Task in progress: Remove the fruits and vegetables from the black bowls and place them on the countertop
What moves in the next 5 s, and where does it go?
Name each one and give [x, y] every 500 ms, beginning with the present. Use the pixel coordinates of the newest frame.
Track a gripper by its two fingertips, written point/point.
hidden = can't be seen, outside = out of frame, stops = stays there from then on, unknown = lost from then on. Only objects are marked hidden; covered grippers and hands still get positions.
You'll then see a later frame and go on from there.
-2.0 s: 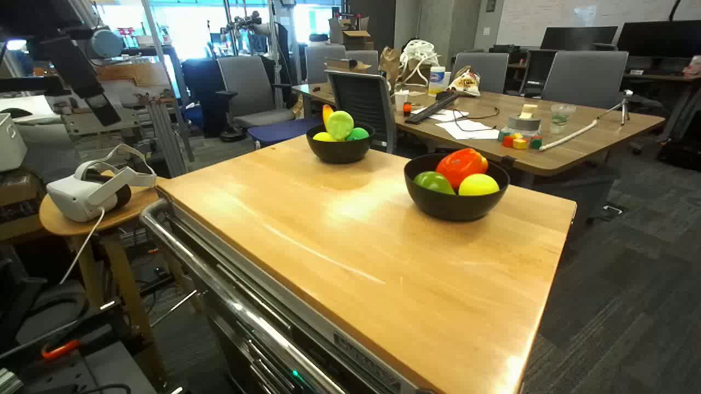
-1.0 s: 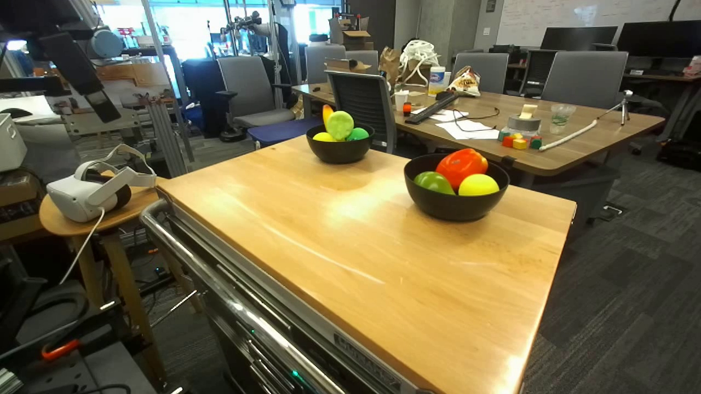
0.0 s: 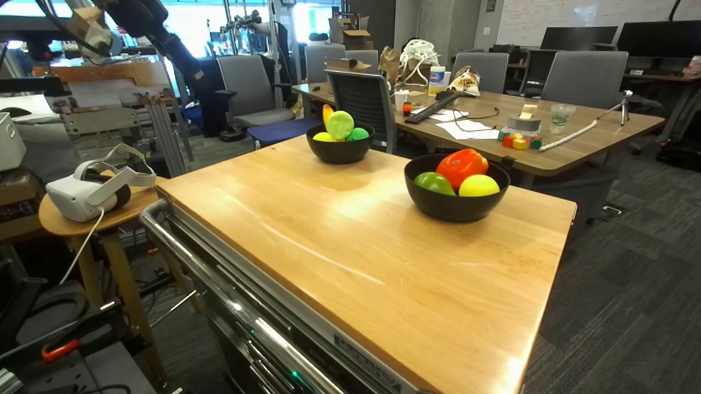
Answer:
light green pear: [340, 126] [340, 126] [340, 126] [340, 126] [339, 126] [337, 123] [327, 109] [318, 95] [281, 102] [241, 137] [230, 166]
gripper: [207, 87]/[191, 76] [207, 89]/[189, 79] [289, 96]/[270, 87] [342, 112]/[325, 101] [340, 119]/[324, 107] [351, 134]/[335, 123] [352, 140]/[344, 134] [344, 116]/[338, 112] [286, 117]/[284, 114] [246, 155]/[246, 153] [234, 187]/[234, 187]

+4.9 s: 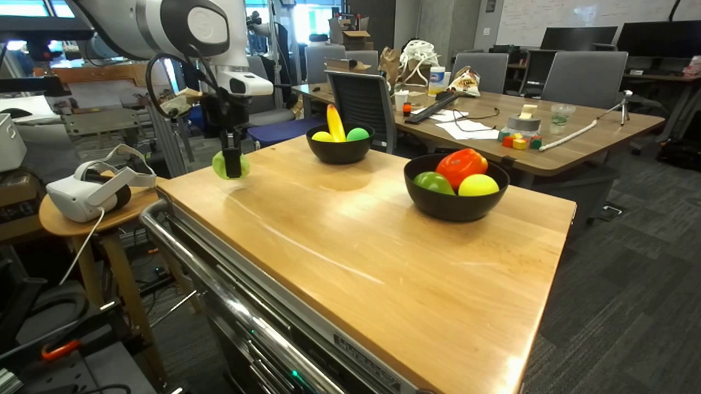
light green pear: [230, 165] [232, 169] [241, 163] [246, 157] [233, 163] [227, 165] stops
gripper: [236, 184]/[236, 184] [234, 187]/[231, 180] [256, 138]/[244, 130] [268, 122]/[255, 114] [306, 106]/[286, 111] [333, 117]/[311, 120] [347, 109]/[326, 113] [343, 119]/[337, 121] [348, 117]/[344, 118] [355, 110]/[336, 114] [360, 123]/[337, 126]

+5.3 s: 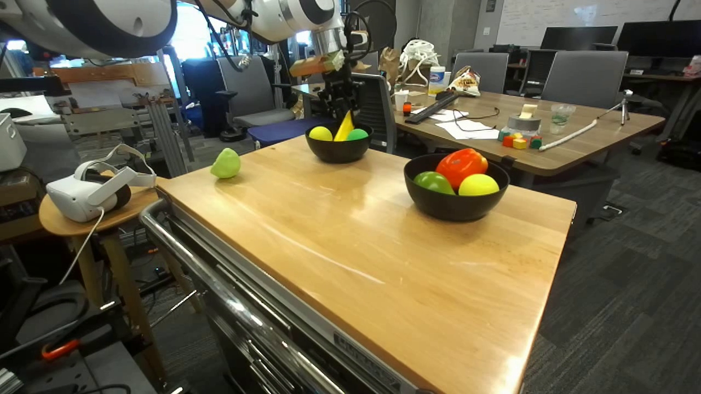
yellow lemon: [321, 137] [329, 139] [337, 141] stops
gripper: [357, 126]/[344, 127] [359, 123]/[347, 125] [345, 94]/[333, 97] [335, 48]/[322, 56] [336, 50]/[313, 60] [337, 53]/[307, 60] [334, 56]/[304, 60] [301, 18]/[267, 9] [280, 6]/outside [293, 7]/[253, 4] [315, 26]/[280, 19]

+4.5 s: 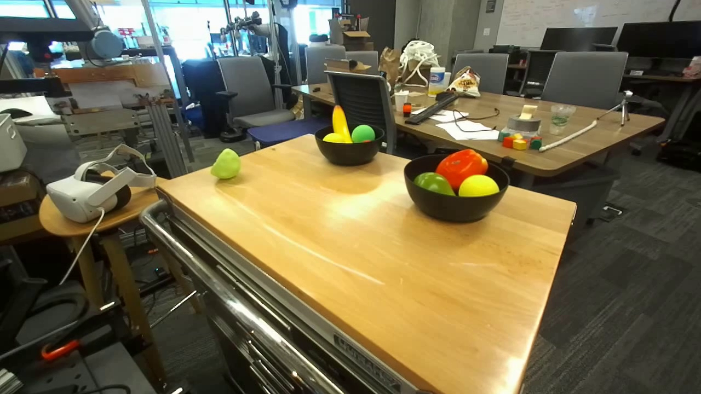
gripper: [294, 6]/[254, 4] [316, 31]/[282, 23] [312, 109]/[283, 92] [332, 107]/[298, 97] [340, 105]/[305, 109] [353, 100]/[318, 108] [358, 87]/[325, 98] [357, 92]/[325, 103] [350, 104]/[319, 115] [347, 118]/[328, 125] [345, 122]/[333, 125]

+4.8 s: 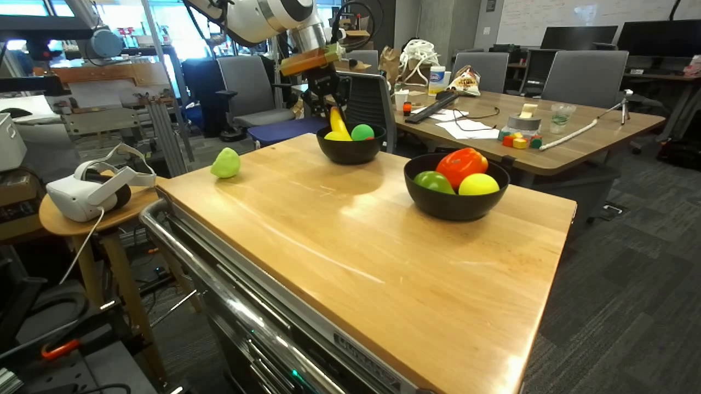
yellow banana: [340, 128] [345, 125] [348, 112] [341, 99] [319, 116] [282, 144] [256, 166] [257, 174] stops
green lime: [363, 135] [363, 136] [357, 138] [349, 140] stops
gripper: [345, 121]/[333, 125] [348, 122]/[336, 126] [351, 94]/[338, 100] [342, 81]/[328, 86] [327, 100]/[313, 102] [289, 130]/[275, 131] [256, 157]/[242, 158] [281, 139]/[251, 143] [314, 57]/[278, 63] [347, 61]/[312, 72] [379, 54]/[346, 70]

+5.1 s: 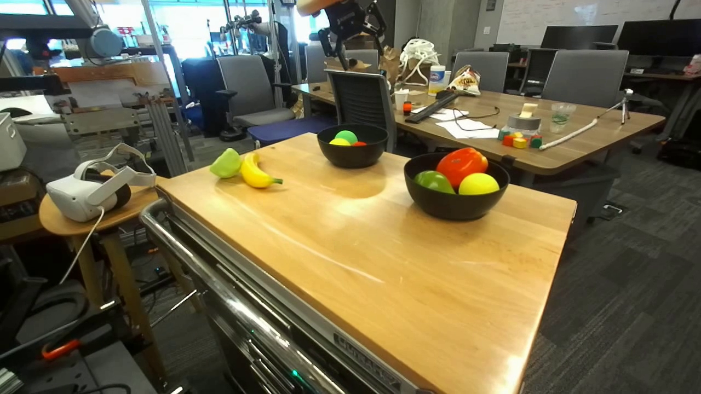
gripper: [383, 57]/[350, 71] [395, 69]/[362, 80] [374, 105]/[342, 105] [370, 131]/[339, 126] [367, 144]/[337, 137] [364, 158]/[334, 151] [362, 163]/[343, 159] [363, 137]/[361, 137] [374, 125]/[358, 124] [374, 144]/[343, 140] [366, 160]/[342, 156]

